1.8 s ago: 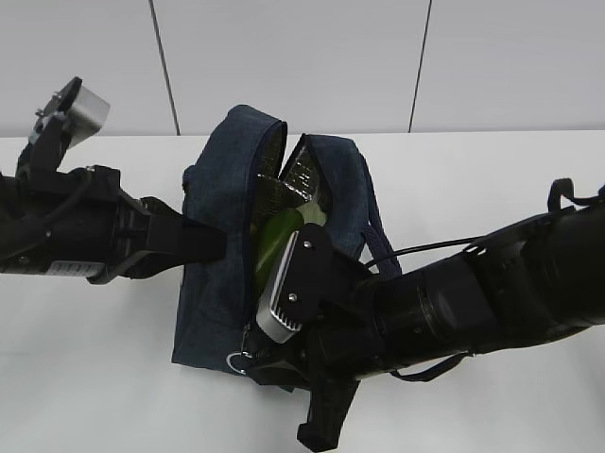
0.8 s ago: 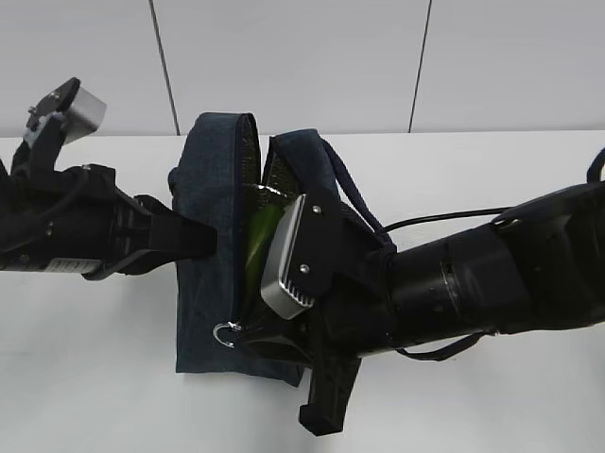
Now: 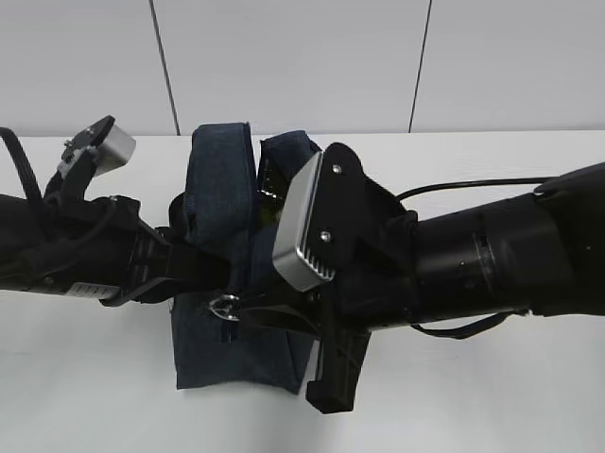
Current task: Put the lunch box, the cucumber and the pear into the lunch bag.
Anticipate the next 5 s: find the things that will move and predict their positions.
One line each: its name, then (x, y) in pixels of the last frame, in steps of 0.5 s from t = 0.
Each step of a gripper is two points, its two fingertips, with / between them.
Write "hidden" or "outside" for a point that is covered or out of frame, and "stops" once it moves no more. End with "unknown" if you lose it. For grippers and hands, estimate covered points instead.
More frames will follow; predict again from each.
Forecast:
robot's left gripper: (231, 278)/(231, 278) (231, 280)/(231, 280) (232, 275)/(232, 275) (233, 270)/(233, 270) (220, 235)/(220, 235) (216, 233)/(217, 233) (208, 244)/(225, 246) (213, 286)/(230, 291) (208, 302)/(222, 310) (203, 282)/(217, 286) (209, 286)/(211, 287)
robot's right gripper: (238, 308)/(238, 308) (248, 285)/(248, 285) (250, 235)/(250, 235) (251, 218)/(251, 218) (256, 236)/(256, 236) (247, 241)/(247, 241) (247, 241)/(247, 241) (248, 241)/(248, 241) (250, 214)/(250, 214) (228, 224)/(228, 224) (228, 211)/(228, 211)

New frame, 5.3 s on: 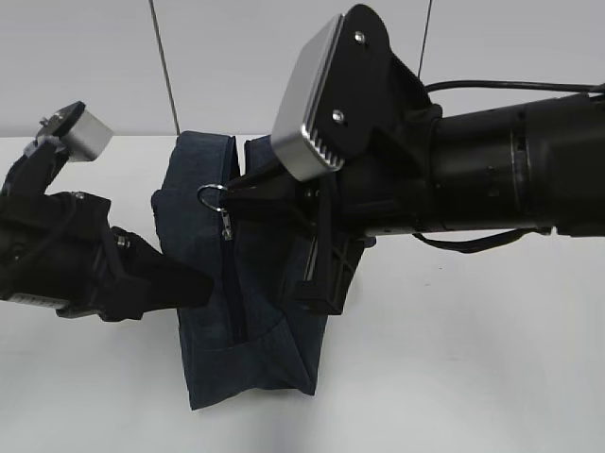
dark blue lunch bag: (243, 263) (242, 270) (241, 270) (242, 272) (246, 274) (248, 275) (251, 275) (253, 276) (257, 277) (258, 280) (259, 282)
robot's left gripper: (209, 295)/(210, 296) (204, 312)/(204, 312) (201, 316)/(202, 316) (200, 318)/(201, 318) (200, 318)/(201, 319) (199, 324)/(200, 324) (199, 324)/(200, 325) (199, 328)/(200, 328) (198, 330)/(198, 330) (193, 327)/(194, 328) (189, 326)/(190, 326)
robot's right gripper: (229, 194)/(229, 194) (217, 173)/(217, 173) (213, 155)/(213, 155) (238, 136)/(238, 136) (243, 110)/(243, 110) (258, 101)/(258, 101) (278, 103)/(278, 103) (288, 110)/(288, 110) (305, 116)/(305, 116) (325, 136)/(325, 136) (324, 139)/(324, 139)

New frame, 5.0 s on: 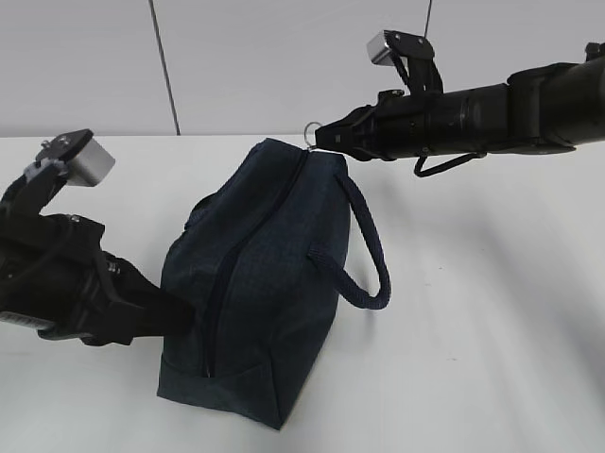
dark blue lunch bag: (259, 282) (257, 281) (252, 275) (234, 254) (238, 270) (228, 272) (223, 271) stops
robot's left gripper: (189, 326)/(190, 326) (192, 307)/(207, 311) (200, 245)/(224, 248) (187, 184)/(214, 186) (173, 257)/(197, 266) (130, 259)/(163, 284) (108, 157)/(156, 178) (154, 97)/(199, 106) (200, 87)/(240, 92) (203, 114)/(236, 115) (204, 140)/(233, 142)
robot's right gripper: (324, 138)/(324, 138) (312, 134)/(312, 134) (303, 133)/(303, 133) stops

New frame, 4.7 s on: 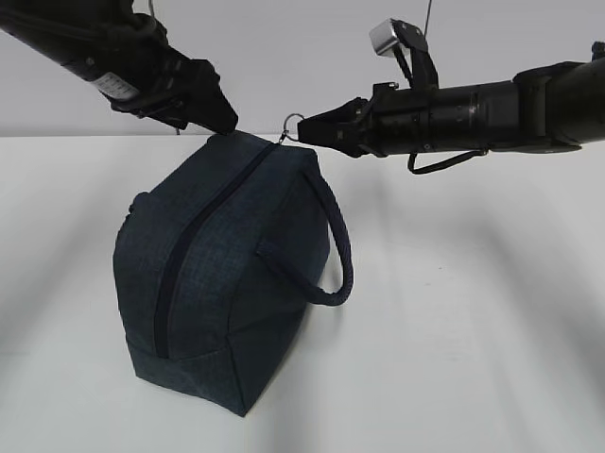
dark blue lunch bag: (222, 271) (222, 271) (221, 271) (220, 270) (218, 267) (218, 265) (218, 265) (218, 260) (218, 245) (214, 236) (209, 230)
robot's left gripper: (201, 125)/(232, 127) (207, 141)/(229, 142) (215, 151)/(231, 152) (223, 154)/(226, 154) (224, 153)/(226, 153) (224, 146)/(227, 146) (224, 146)/(226, 146) (227, 142)/(229, 142) (227, 122)/(230, 122) (233, 113)/(235, 113) (231, 106)/(233, 107)
robot's right gripper: (303, 132)/(303, 132) (303, 132)/(303, 132) (303, 132)/(303, 132) (306, 132)/(306, 132) (314, 134)/(314, 134) (320, 136)/(320, 136) (318, 158)/(318, 158) (333, 154)/(333, 154) (346, 146)/(346, 146) (350, 155)/(350, 155) (347, 177)/(347, 177)

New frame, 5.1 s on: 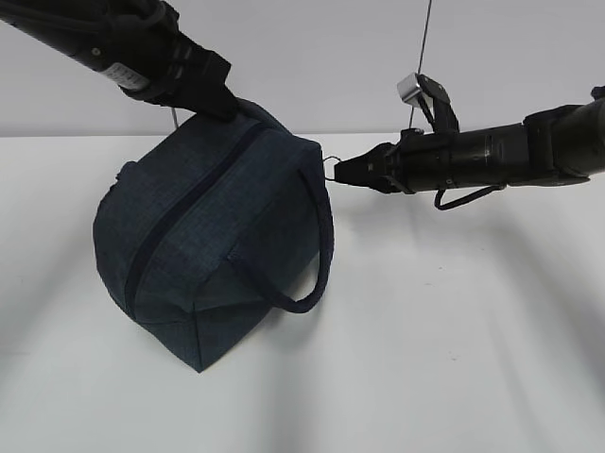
dark blue lunch bag: (209, 230) (199, 224) (198, 223) (195, 214) (199, 217) (205, 228) (190, 229) (190, 222) stops
robot's left gripper: (231, 106)/(233, 106) (230, 100)/(232, 100) (230, 102)/(232, 102) (224, 95)/(226, 95) (233, 106)/(235, 106) (247, 131)/(249, 131) (225, 132)/(259, 133) (160, 100)/(197, 108) (17, 136)/(66, 140) outside outside
robot's right gripper: (346, 177)/(347, 177) (343, 183)/(343, 183) (343, 184)/(343, 184) (370, 201)/(376, 200) (364, 192)/(375, 192) (359, 160)/(371, 159) (362, 167)/(376, 165) (401, 172)/(419, 170) (474, 148)/(499, 144) (582, 95)/outside outside

